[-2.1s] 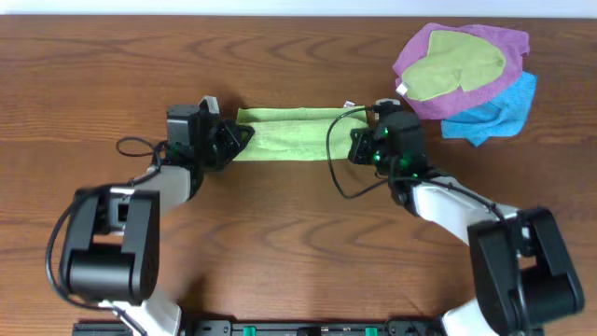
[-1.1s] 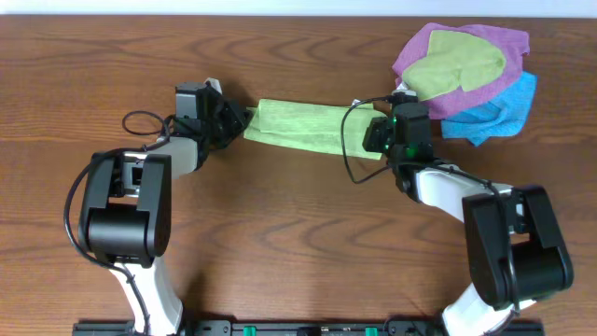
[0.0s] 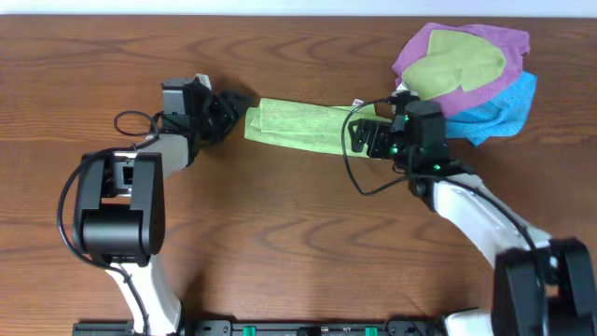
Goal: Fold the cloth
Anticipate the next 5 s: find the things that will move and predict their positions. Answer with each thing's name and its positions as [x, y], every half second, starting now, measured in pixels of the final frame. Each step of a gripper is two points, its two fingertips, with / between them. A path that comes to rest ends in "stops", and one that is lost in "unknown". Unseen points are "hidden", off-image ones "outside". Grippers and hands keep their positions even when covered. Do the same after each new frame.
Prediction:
robot's left gripper: [240, 117]/[253, 101] [249, 113]/[260, 99] [255, 107]/[266, 94] [261, 104]/[270, 92] [265, 105]/[273, 94] [268, 105]/[270, 102] [266, 106]/[266, 106] [263, 105]/[264, 104] [262, 106]/[263, 106] [248, 117]/[249, 116] [240, 118]/[242, 116]

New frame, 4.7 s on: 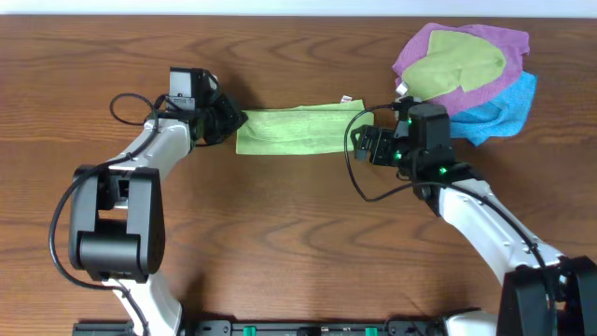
robot's left gripper: [246, 117]/[246, 117] [233, 123]/[246, 113] [229, 111]/[235, 107] [252, 104]/[252, 104] [258, 124]/[258, 123] [255, 126]/[255, 125] stops
robot's right gripper: [352, 133]/[390, 137] [352, 133]/[390, 137] [352, 134]/[390, 138] [353, 136]/[389, 147] [349, 144]/[382, 159] [345, 143]/[376, 160] [332, 128]/[359, 144] [339, 124]/[361, 136] [346, 117]/[362, 126] [355, 124]/[355, 124] [353, 123]/[353, 123]

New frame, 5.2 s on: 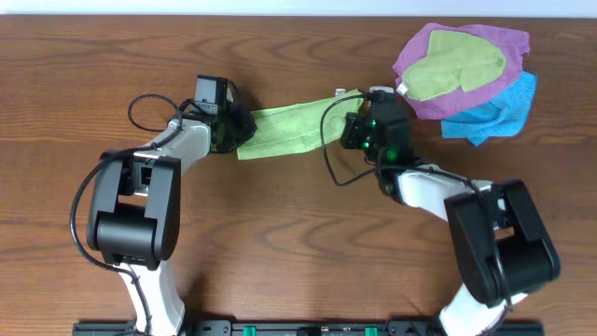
light green cloth with white tag: [298, 126] [292, 128] [286, 130] [279, 132] [272, 133] [264, 133] stops
robot's left gripper: [254, 130]/[254, 129] [254, 130]/[255, 130] [255, 131]/[255, 130] [251, 131]/[252, 131] [235, 121]/[235, 121] [201, 116]/[201, 116] [187, 114]/[187, 114] [187, 114]/[187, 114] [185, 115]/[188, 112] [168, 117]/[197, 94] [185, 125]/[210, 102]
robot's right gripper: [347, 115]/[347, 115] [326, 115]/[326, 115] [301, 111]/[301, 111] [293, 117]/[293, 117] [279, 108]/[279, 108] [256, 122]/[256, 122] [245, 137]/[245, 137] [232, 146]/[249, 137] [224, 135]/[249, 123] [267, 114]/[303, 107] [290, 131]/[330, 121]

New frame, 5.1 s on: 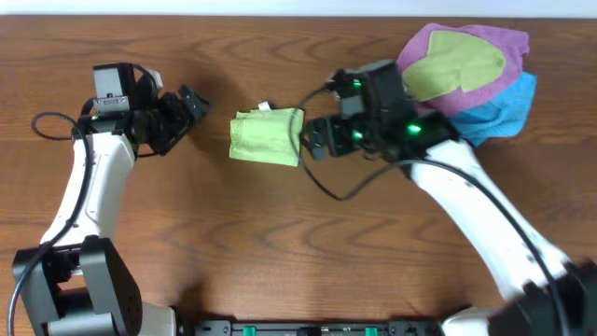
light green cloth with white tag: [267, 136] [267, 136] [267, 136] [267, 136] [267, 136] [269, 136] [264, 121] [251, 93] [234, 66] [184, 41] [175, 30]
robot's left gripper: [186, 130]/[211, 106] [202, 154]/[228, 130] [218, 164]/[244, 141] [221, 168]/[244, 145] [228, 161]/[253, 139] [235, 156]/[257, 132] [259, 146]/[265, 139] [266, 140]/[267, 140] [224, 55]/[225, 55] [180, 40]/[181, 39] [174, 27]/[174, 27]
robot's right gripper: [301, 137]/[342, 125] [363, 184]/[406, 170] [387, 234]/[432, 218] stops

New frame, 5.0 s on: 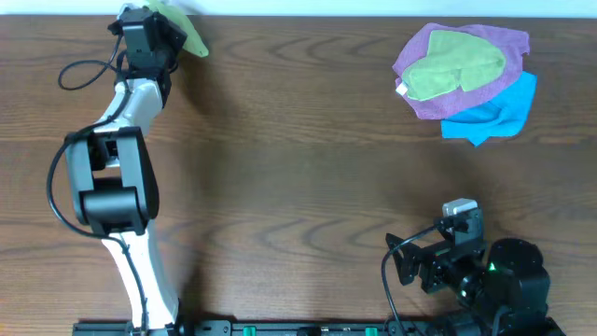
light green cloth with white tag: [174, 29] [174, 44] [180, 57] [170, 66] [167, 69] stops
robot's left gripper: [173, 26]/[174, 26] [170, 46]/[170, 45] [170, 66]/[170, 65] [159, 78]/[161, 75] [144, 100]/[164, 71] [136, 98]/[161, 69] [136, 107]/[169, 81] [153, 92]/[195, 75] [139, 108]/[185, 89] [119, 125]/[172, 113] [129, 194]/[179, 184]

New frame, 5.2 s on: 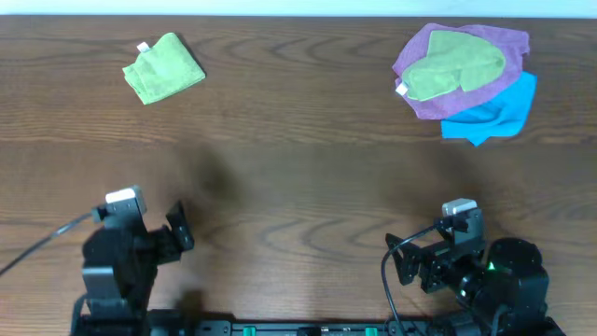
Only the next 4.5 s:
robot's left gripper: [133, 213]/[181, 204] [137, 225]/[186, 222] [143, 232]/[190, 229] stops
robot's right gripper: [387, 236]/[431, 221] [387, 236]/[431, 221] [387, 236]/[431, 221] [387, 236]/[431, 221] [387, 236]/[431, 221] [387, 236]/[431, 221] [397, 228]/[445, 215] [412, 235]/[461, 229] stops

